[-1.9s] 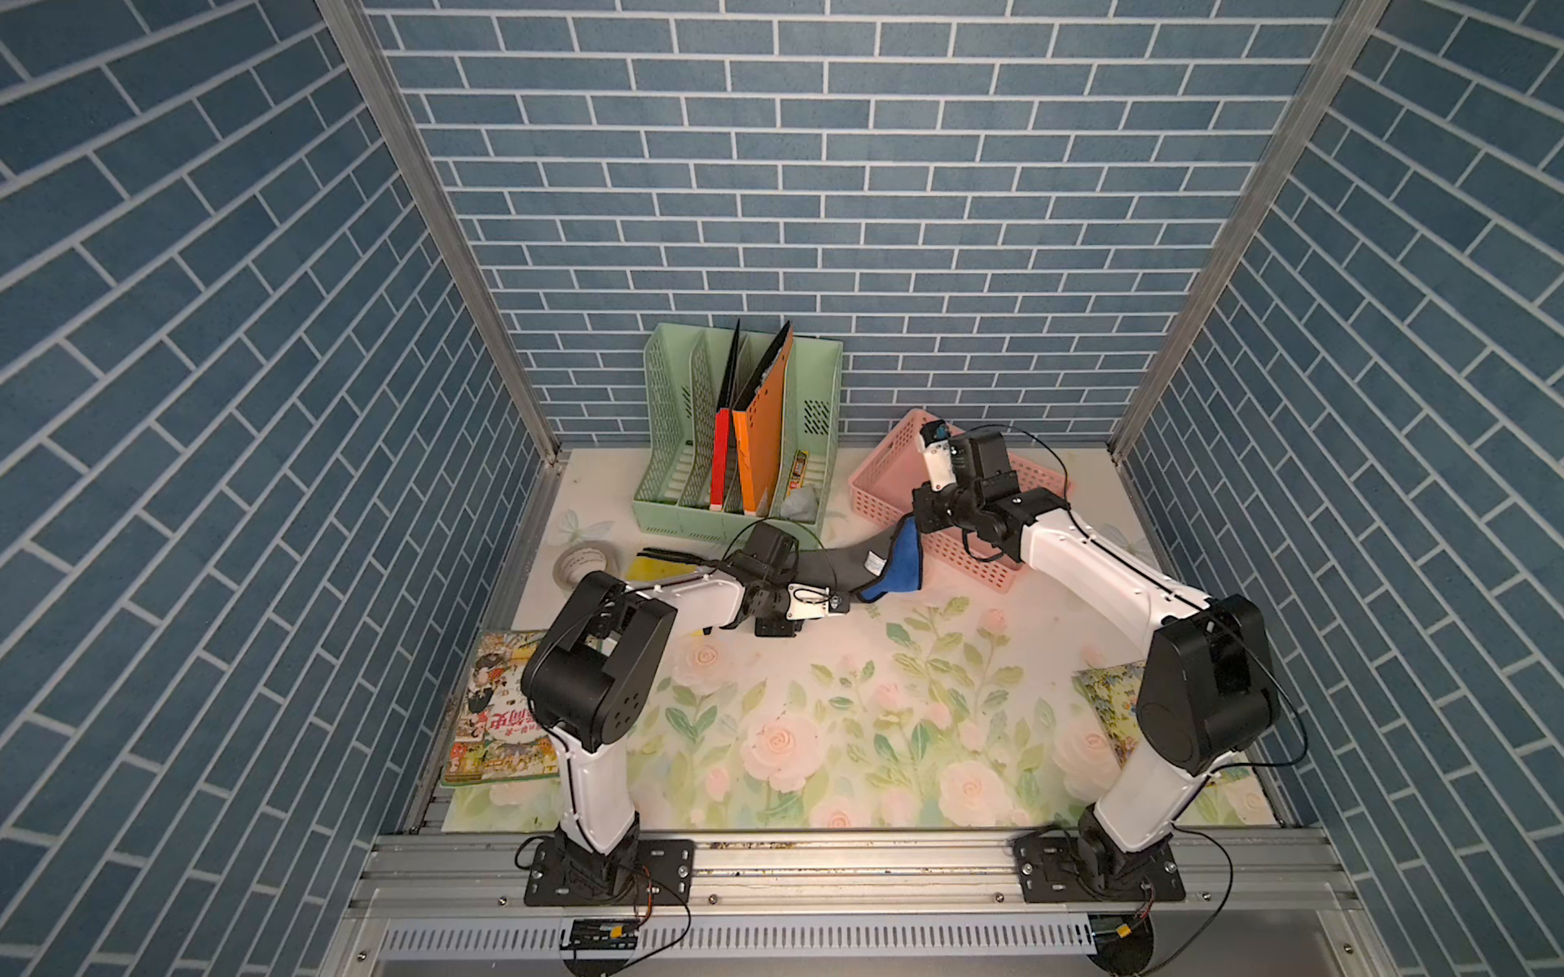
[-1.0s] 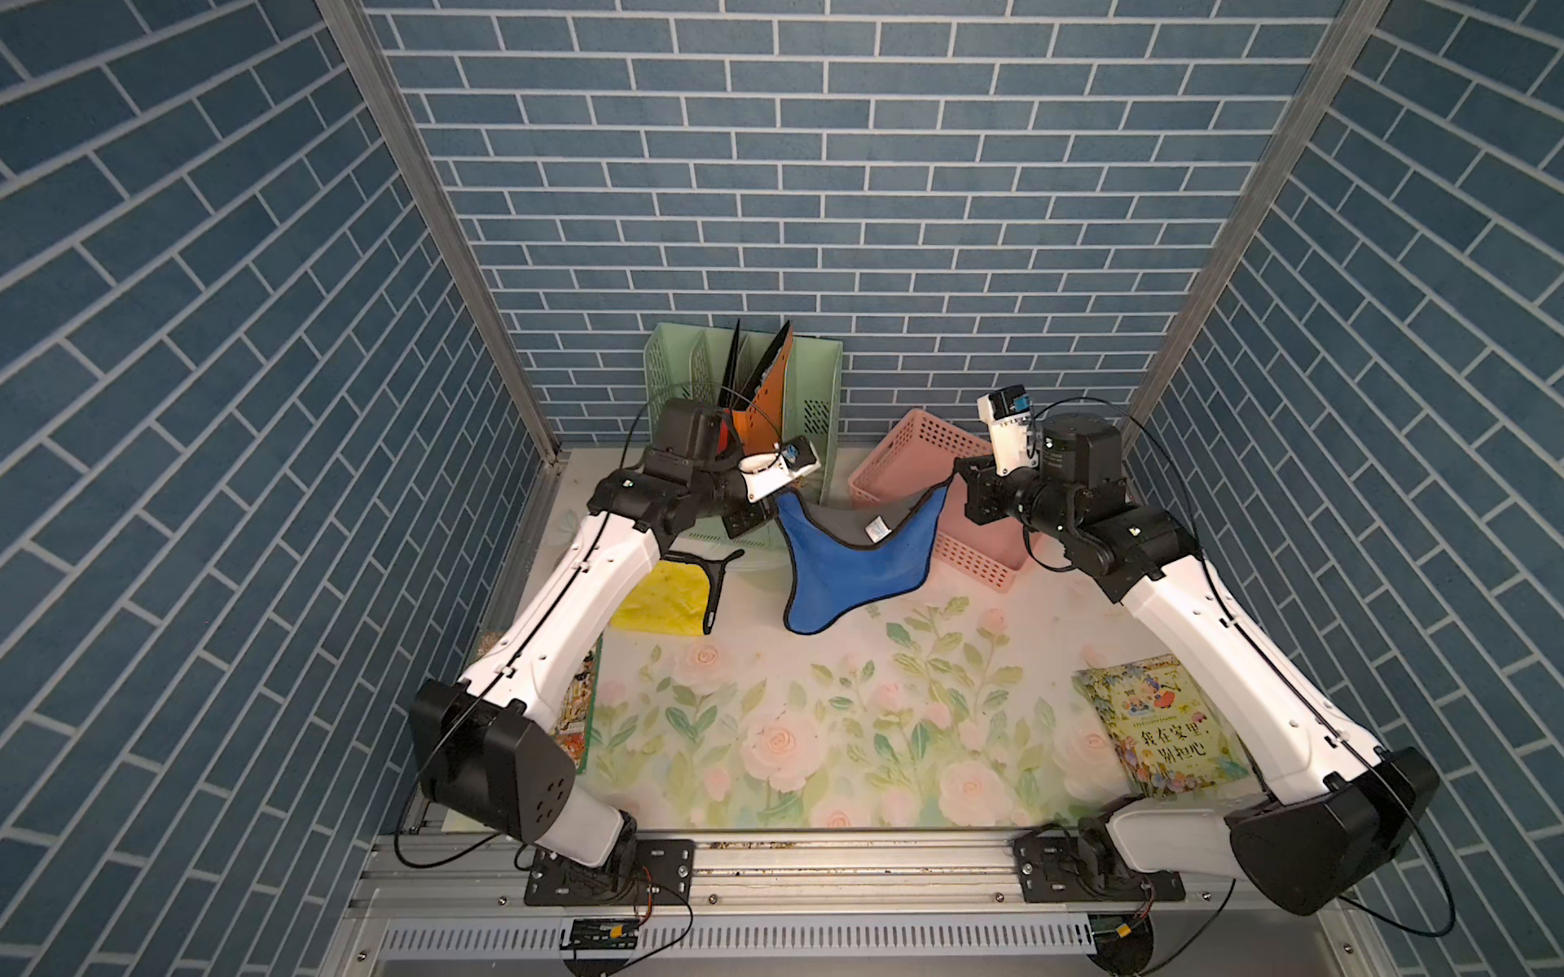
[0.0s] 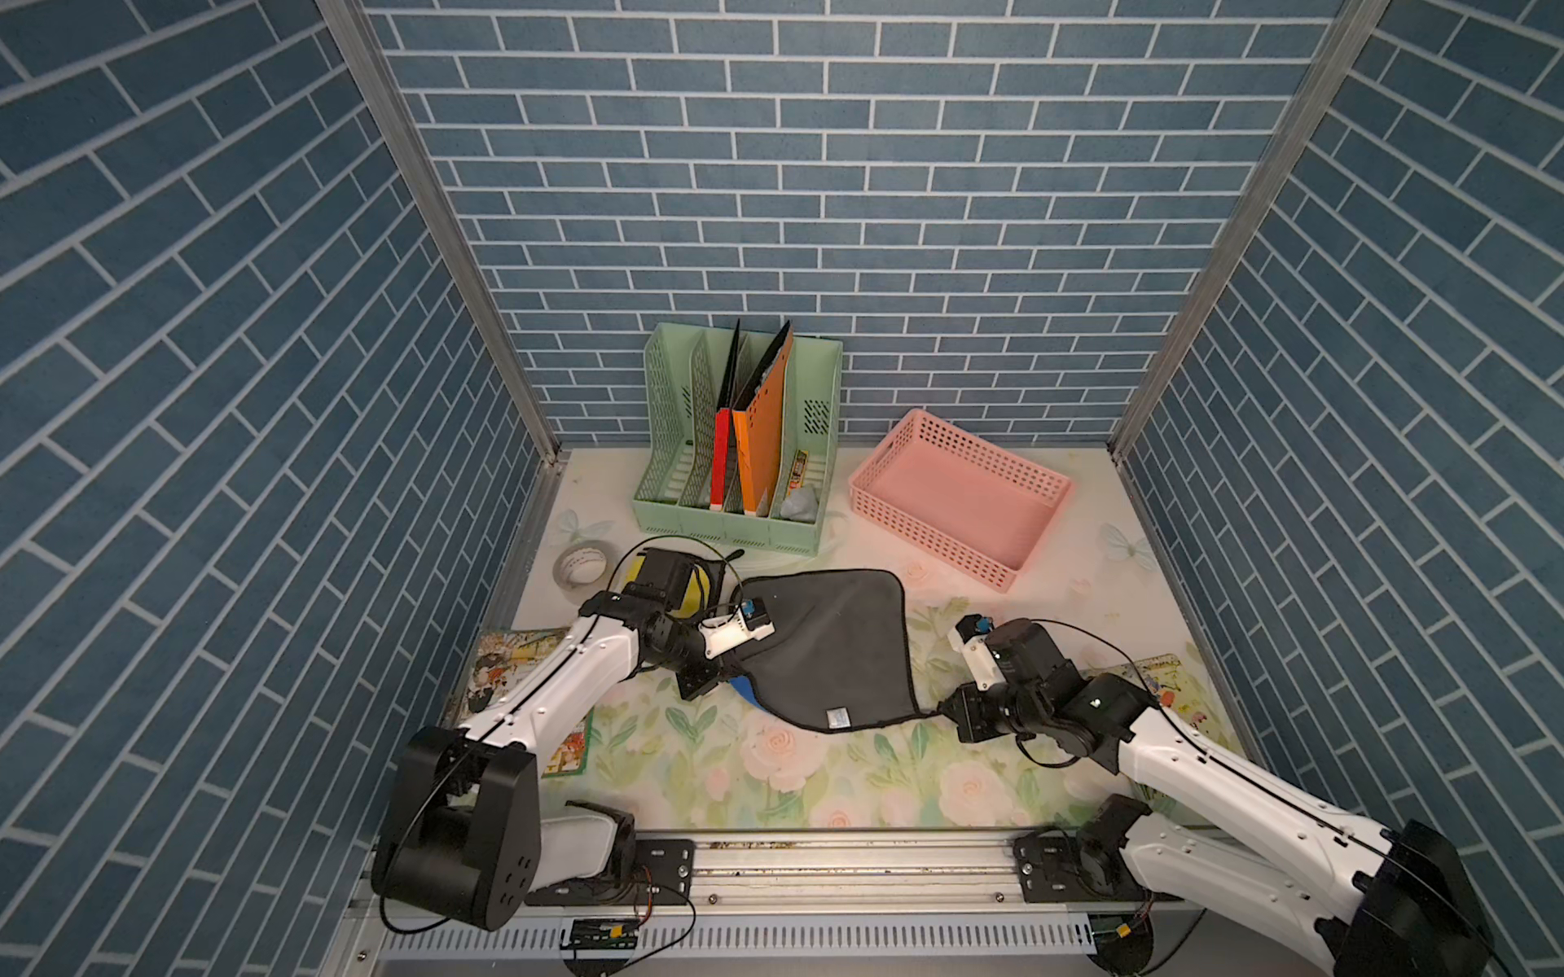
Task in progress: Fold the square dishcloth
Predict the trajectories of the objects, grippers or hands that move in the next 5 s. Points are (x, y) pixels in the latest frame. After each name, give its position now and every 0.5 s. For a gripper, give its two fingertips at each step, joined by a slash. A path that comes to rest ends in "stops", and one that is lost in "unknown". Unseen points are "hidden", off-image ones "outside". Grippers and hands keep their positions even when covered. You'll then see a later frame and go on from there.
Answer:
robot's left gripper: (740, 670)/(740, 673) (738, 675)/(739, 677) (738, 673)/(738, 676) (742, 703)/(744, 739) (761, 749)/(748, 790) (748, 780)/(747, 782) (744, 739)/(744, 742) (723, 669)/(723, 671) (712, 639)/(712, 642) (697, 573)/(715, 603) (734, 647)/(741, 673)
robot's right gripper: (944, 708)/(944, 708) (927, 650)/(928, 649) (947, 627)/(947, 627) (953, 701)/(953, 701) (947, 690)/(947, 690) (948, 686)/(948, 686) (956, 671)/(956, 671) (926, 580)/(927, 580) (903, 550)/(904, 549) (890, 536)/(924, 529) (853, 629)/(863, 629)

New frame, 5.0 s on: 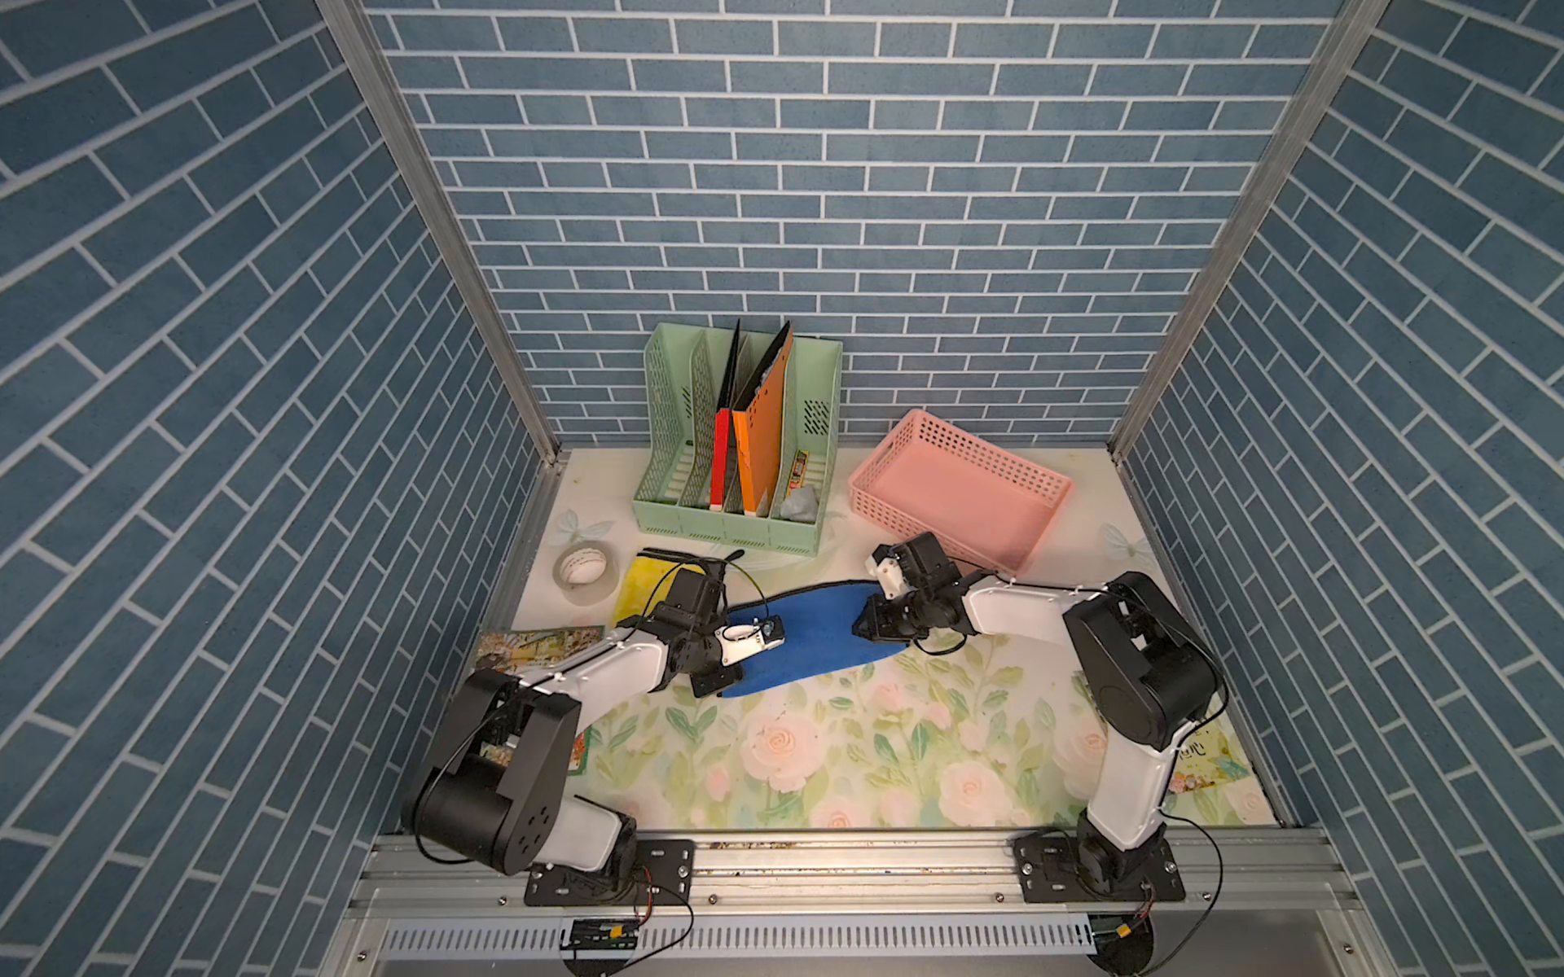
blue and grey dishcloth: (804, 635) (811, 651) (812, 659) stops
robot's left gripper: (735, 649)/(741, 675) (748, 675)/(749, 704) (781, 724)/(776, 756) (756, 689)/(754, 717) (768, 720)/(761, 749) (775, 690)/(771, 724) (740, 686)/(739, 717) (743, 671)/(743, 701) (743, 671)/(743, 701) (753, 698)/(741, 731) (741, 710)/(726, 742)
robot's right gripper: (854, 629)/(864, 630) (852, 589)/(860, 591) (849, 582)/(860, 584) (844, 645)/(854, 646) (841, 619)/(847, 620) (843, 600)/(849, 600) (791, 735)/(796, 734) (787, 732)/(792, 732) (801, 751)/(806, 751) (834, 658)/(843, 658) (854, 669)/(865, 669)

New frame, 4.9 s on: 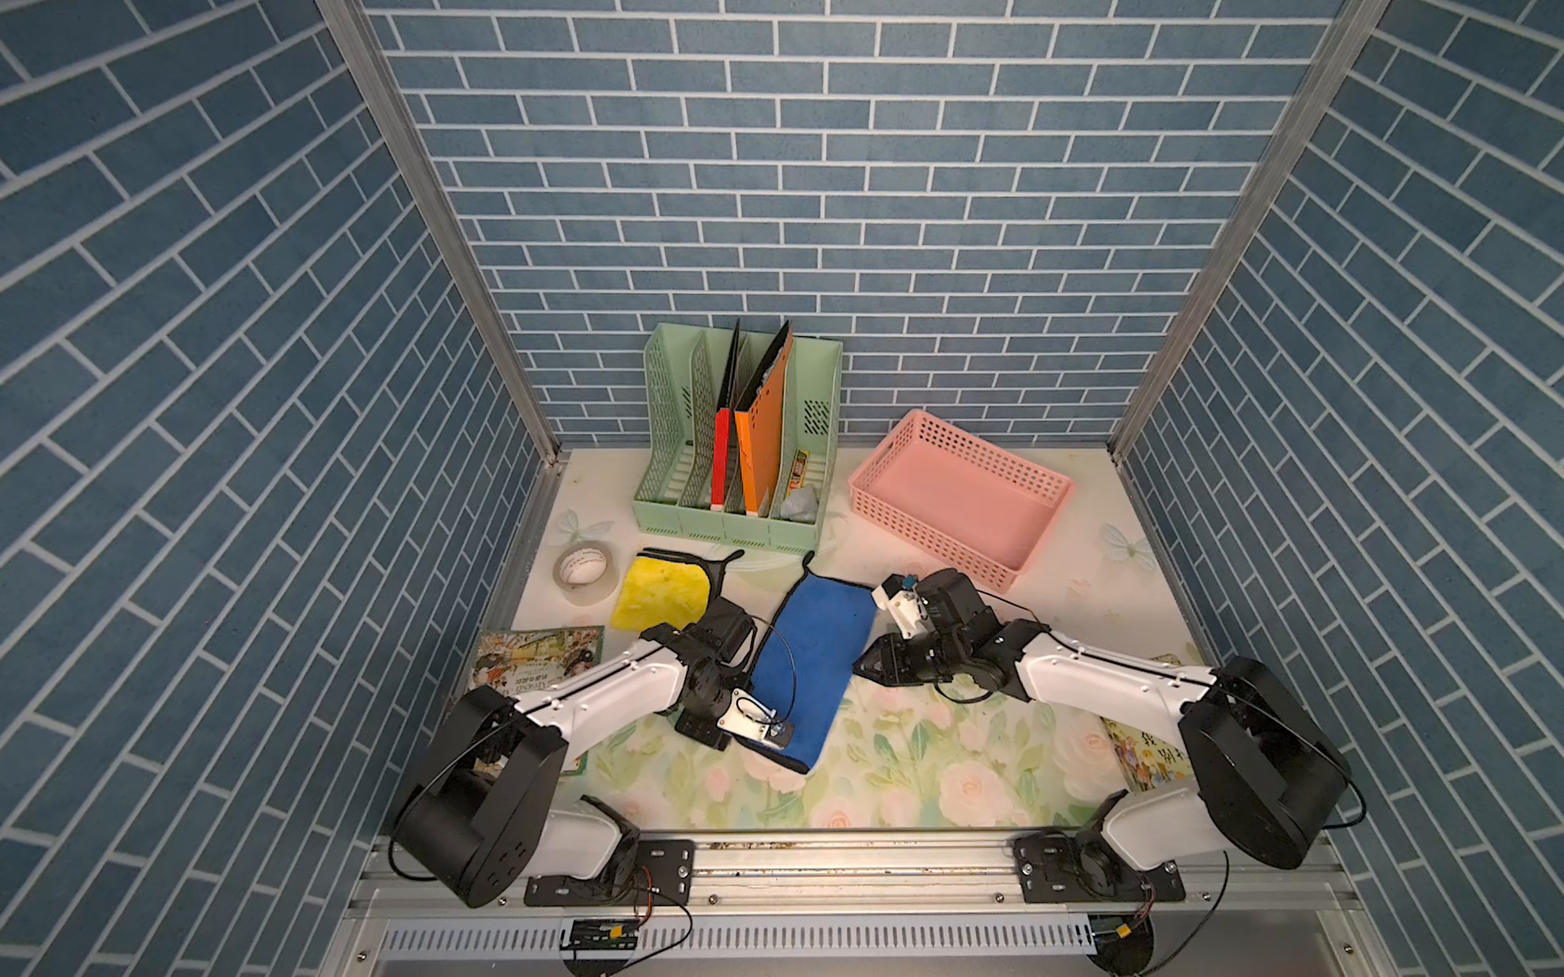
blue and grey dishcloth: (804, 667) (804, 667) (819, 655) (819, 657) (819, 654) (820, 643) (820, 634) (820, 627) stops
robot's left gripper: (741, 710)/(725, 742) (743, 719)/(741, 724) (769, 690)/(768, 695) (768, 702)/(767, 706) (768, 697)/(768, 701) (770, 655)/(770, 660) (783, 612)/(783, 616) (797, 582)/(797, 586) (802, 572)/(803, 582) (793, 531)/(802, 566) (813, 579)/(816, 590)
robot's right gripper: (853, 669)/(864, 669) (855, 661)/(870, 658) (864, 726)/(882, 672) (852, 801)/(853, 736) (829, 739)/(836, 714) (841, 686)/(842, 684) (855, 626)/(856, 625) (863, 599)/(864, 598) (866, 597)/(867, 597) (869, 603)/(870, 602) (870, 569)/(880, 566)

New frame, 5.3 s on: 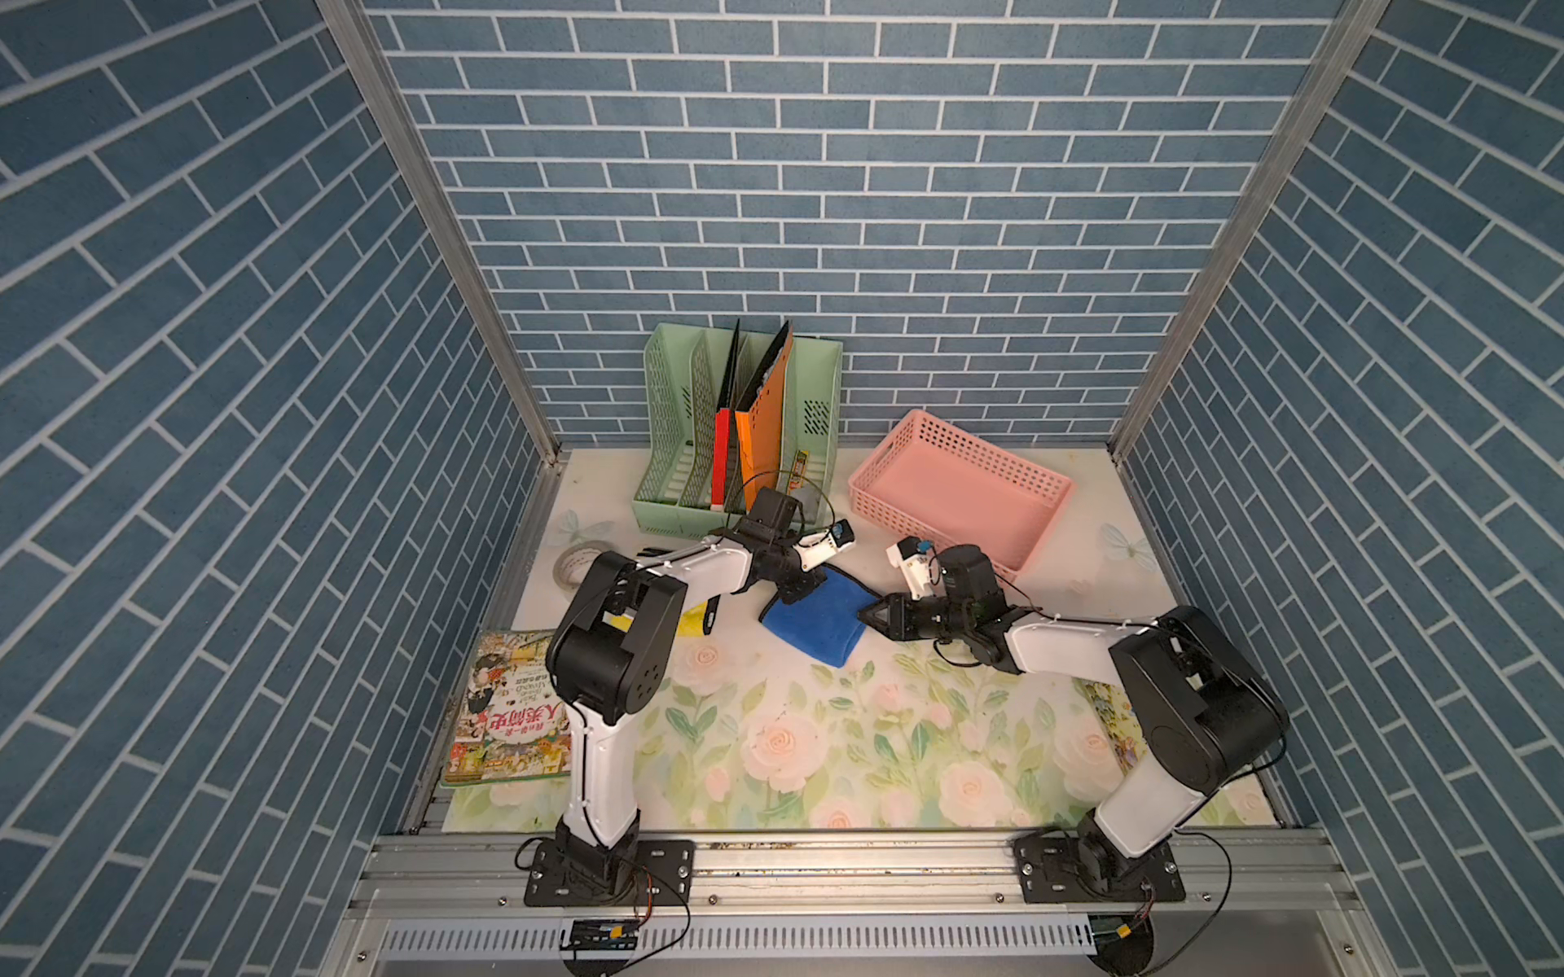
robot's left gripper: (819, 569)/(823, 579) (815, 572)/(820, 584) (797, 519)/(812, 546) (766, 596)/(780, 619) (755, 607)/(767, 632) (756, 573)/(769, 598) (765, 587)/(779, 606) (743, 561)/(761, 580) (652, 518)/(698, 541) (640, 535)/(690, 555) (632, 543)/(683, 562)
robot's right gripper: (858, 614)/(865, 614) (843, 631)/(848, 632) (836, 590)/(843, 592) (826, 592)/(832, 595) (806, 567)/(812, 570) (803, 584)/(810, 587) (818, 595)/(826, 597) (818, 639)/(825, 642) (774, 572)/(781, 573) (774, 601)/(784, 603) (805, 582)/(818, 584)

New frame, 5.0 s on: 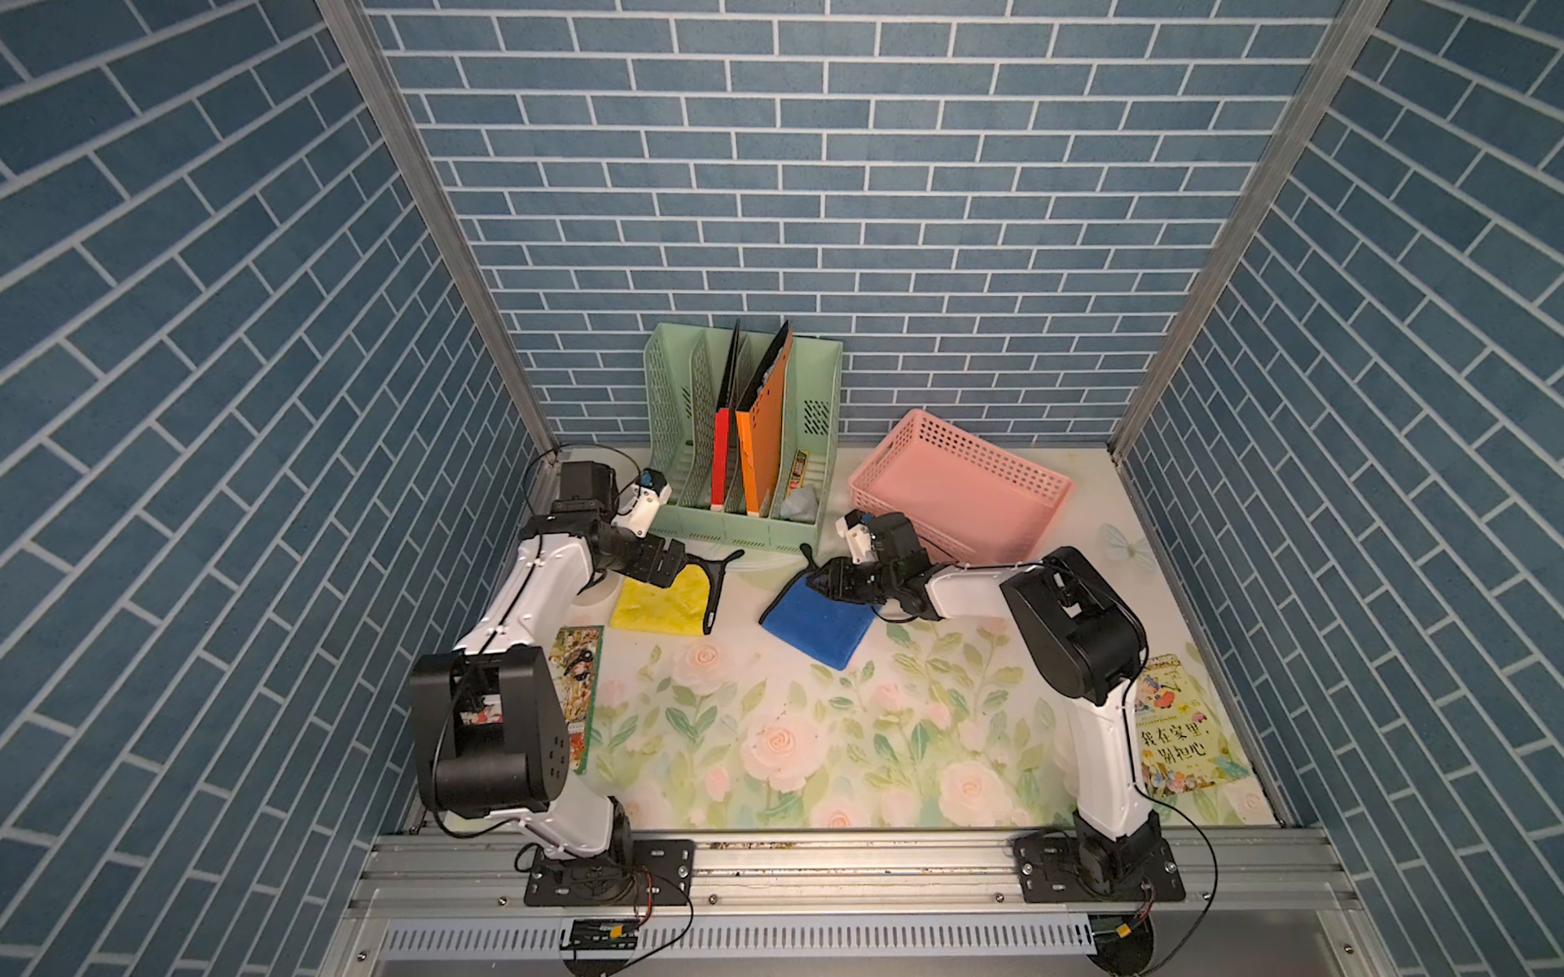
robot's left gripper: (632, 543)/(683, 562) (623, 535)/(678, 547) (626, 548)/(682, 553) (615, 543)/(674, 546) (614, 587)/(674, 590) (604, 564)/(666, 563) (609, 567)/(670, 566) (609, 568)/(670, 567) (609, 568)/(670, 567) (606, 581)/(668, 580) (609, 569)/(671, 569)
robot's right gripper: (805, 582)/(817, 584) (809, 525)/(852, 520) (1057, 534)/(1126, 545) (1077, 591)/(1142, 612) (1047, 578)/(1110, 588) (1031, 560)/(1094, 560) (1028, 567)/(1090, 567) stops

